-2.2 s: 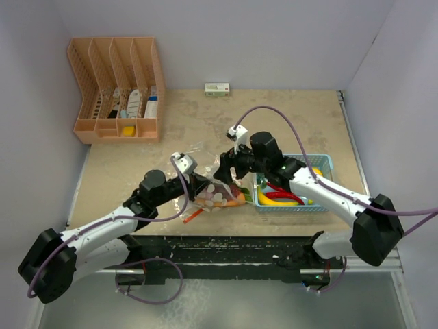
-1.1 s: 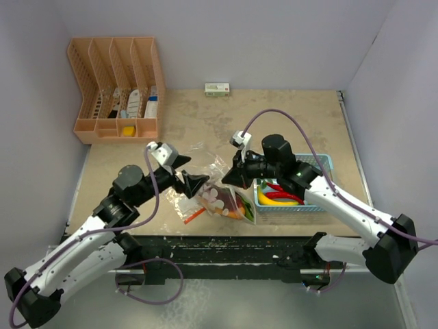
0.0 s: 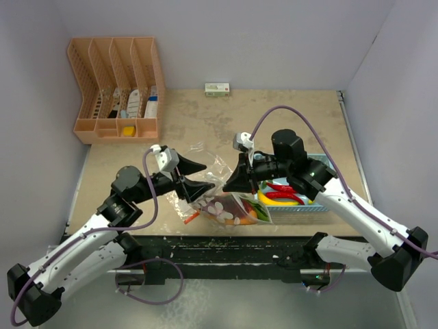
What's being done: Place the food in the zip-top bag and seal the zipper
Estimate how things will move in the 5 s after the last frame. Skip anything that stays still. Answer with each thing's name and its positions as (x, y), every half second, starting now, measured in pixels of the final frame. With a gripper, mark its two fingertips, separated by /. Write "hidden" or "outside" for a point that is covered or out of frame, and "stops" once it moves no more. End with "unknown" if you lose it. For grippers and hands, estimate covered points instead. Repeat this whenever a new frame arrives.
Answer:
polka-dot zip bag with food: (231, 209) (225, 210) (231, 209) (225, 209) (217, 208) (218, 207) (218, 206) (219, 207) (219, 207) (215, 201) (208, 190)
robot's left gripper: (207, 167)/(214, 184) (214, 175)/(217, 184) (220, 181)/(220, 181) (212, 185)/(212, 185) (213, 185)/(213, 185) (213, 186)/(213, 186) (213, 186)/(213, 186) (213, 186)/(213, 186) (213, 185)/(213, 185) (210, 186)/(210, 186) (201, 169)/(201, 169)
robot's right gripper: (223, 188)/(223, 188) (223, 188)/(223, 188) (224, 189)/(224, 189) (224, 190)/(225, 185) (219, 190)/(219, 178) (209, 184)/(208, 174) (207, 182)/(207, 173) (208, 180)/(208, 174) (207, 180)/(207, 180) (214, 184)/(214, 184) (223, 186)/(223, 186)

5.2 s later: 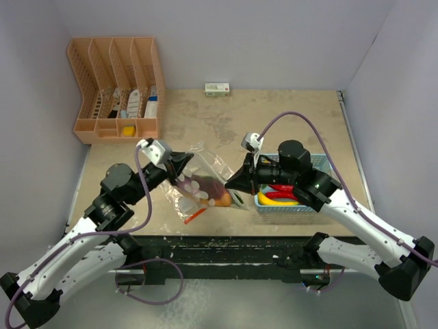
polka-dot zip bag with food: (205, 185) (194, 172) (178, 152) (153, 171) (146, 183) stops
robot's left gripper: (192, 152)/(192, 152) (170, 132)/(170, 132) (159, 129)/(159, 129) (117, 133)/(118, 133) (101, 141)/(130, 131) (139, 137)/(167, 140) (154, 142)/(180, 151) (185, 154)/(204, 170) (183, 150)/(202, 168) (181, 152)/(200, 170) (179, 153)/(199, 171)
robot's right gripper: (225, 185)/(225, 185) (227, 184)/(227, 184) (224, 188)/(239, 174) (220, 171)/(240, 163) (218, 172)/(239, 167) (219, 181)/(239, 176) (227, 180)/(227, 180) (221, 157)/(223, 156) (220, 181)/(241, 176) (215, 187)/(234, 182) (209, 191)/(223, 187)

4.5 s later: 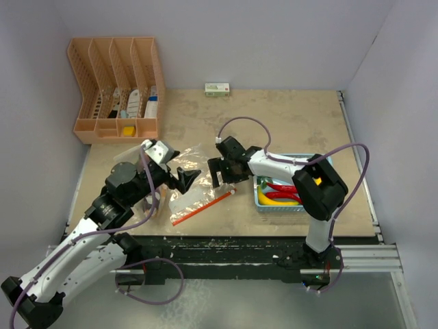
clear bag with orange zipper: (195, 184) (192, 188) (186, 192) (187, 188) (204, 160) (212, 146) (218, 140) (221, 139) (223, 139) (224, 142) (224, 152)
robot's left gripper: (181, 152)/(200, 170) (179, 153)/(199, 171) (178, 154)/(197, 172) (175, 155)/(195, 172) (182, 158)/(199, 179) (193, 163)/(206, 183) (191, 159)/(202, 175) (190, 161)/(201, 176) (189, 158)/(202, 175) (201, 163)/(203, 165) (205, 166)/(205, 166)
robot's right gripper: (215, 187)/(234, 182) (208, 192)/(222, 188) (197, 195)/(206, 191) (208, 187)/(208, 187) (224, 157)/(224, 157) (229, 145)/(229, 145) (232, 141)/(232, 141) (235, 132)/(235, 132) (235, 133)/(235, 133) (231, 137)/(231, 137) (242, 125)/(270, 122)

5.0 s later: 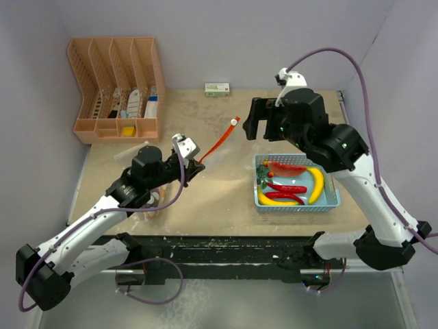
clear bag with orange zipper: (224, 152) (212, 150) (199, 147) (194, 143) (194, 148) (192, 160) (192, 165) (192, 165) (191, 165) (192, 166) (201, 164)
robot's left gripper: (205, 166)/(205, 166) (197, 159)/(197, 159) (174, 158)/(174, 158) (175, 152)/(175, 152) (182, 152)/(182, 152) (184, 155)/(184, 155) (186, 160)/(186, 160) (188, 162)/(188, 162) (190, 162)/(190, 162) (191, 162)/(191, 162) (178, 157)/(198, 167)
robot's right gripper: (245, 124)/(273, 122) (236, 140)/(254, 139) (260, 130)/(279, 131) (212, 147)/(227, 146) (187, 145)/(199, 144) (182, 140)/(191, 139) (189, 143)/(189, 143) (193, 149)/(193, 149) (182, 143)/(187, 144) (184, 144)/(184, 144) (205, 139)/(205, 139)

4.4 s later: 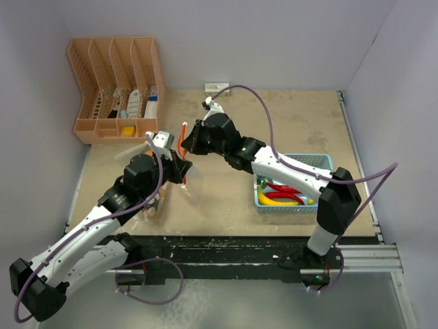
clear bag with orange zipper: (190, 167) (200, 164) (209, 162) (214, 160) (215, 160) (215, 159) (215, 157) (215, 158) (219, 158) (215, 159) (210, 158)
robot's left gripper: (191, 162)/(191, 162) (179, 159)/(199, 167) (177, 142)/(195, 153) (201, 147)/(215, 152) (209, 147)/(219, 151) (208, 151)/(217, 156) (213, 153)/(220, 156) (211, 151)/(215, 152) (210, 153)/(219, 156) (212, 150)/(214, 150) (197, 143)/(197, 143)
robot's right gripper: (183, 144)/(183, 144) (203, 139)/(203, 139) (213, 142)/(213, 142) (213, 143)/(213, 143) (213, 144)/(213, 144) (213, 141)/(213, 141) (213, 140)/(213, 140) (215, 141)/(215, 141) (215, 141)/(215, 141) (213, 143)/(213, 143) (231, 146)/(231, 146)

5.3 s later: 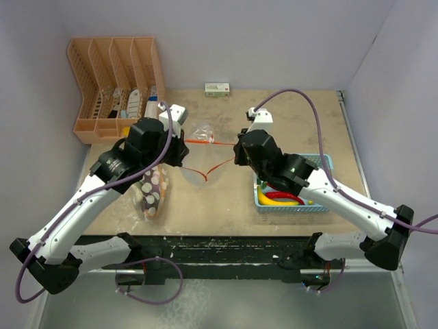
clear bag with orange zipper: (207, 156) (198, 163) (188, 162) (180, 162) (186, 161) (185, 160) (183, 161) stops
robot's left gripper: (188, 149)/(188, 149) (176, 159)/(176, 159) (175, 154)/(175, 154) (178, 151)/(178, 151) (177, 149)/(177, 149) (161, 146)/(161, 146) (167, 144)/(167, 144) (178, 148)/(178, 148) stops
robot's right gripper: (237, 146)/(237, 146) (227, 148)/(228, 147) (203, 153)/(217, 146) (191, 149)/(206, 144) (202, 157)/(207, 156) (216, 155)/(222, 155) (198, 157)/(212, 151) (220, 140)/(245, 137) (279, 152)/(302, 164) (290, 160)/(307, 176) (291, 164)/(305, 180)

